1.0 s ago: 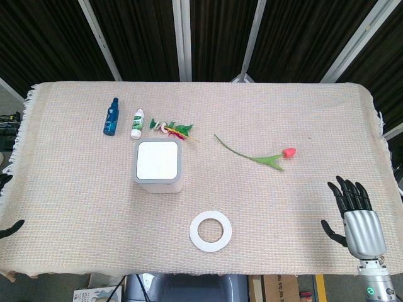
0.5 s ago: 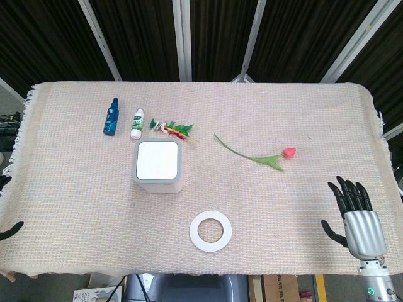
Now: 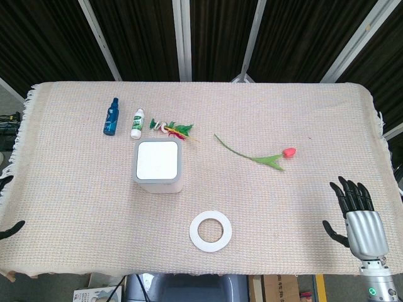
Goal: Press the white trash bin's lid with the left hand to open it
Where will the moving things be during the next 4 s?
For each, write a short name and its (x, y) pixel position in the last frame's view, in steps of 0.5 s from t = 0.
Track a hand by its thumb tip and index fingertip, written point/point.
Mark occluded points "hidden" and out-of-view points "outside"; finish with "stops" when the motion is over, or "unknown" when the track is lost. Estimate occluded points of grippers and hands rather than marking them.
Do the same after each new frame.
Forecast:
left robot hand: (24, 221)/(13, 177) (50, 184)/(57, 151) (100, 180)/(116, 160) (123, 181)/(139, 163) (139, 187)/(154, 171) (143, 189)/(155, 177) (142, 184)/(157, 162) (75, 201)/(79, 160) (21, 221)/(9, 181)

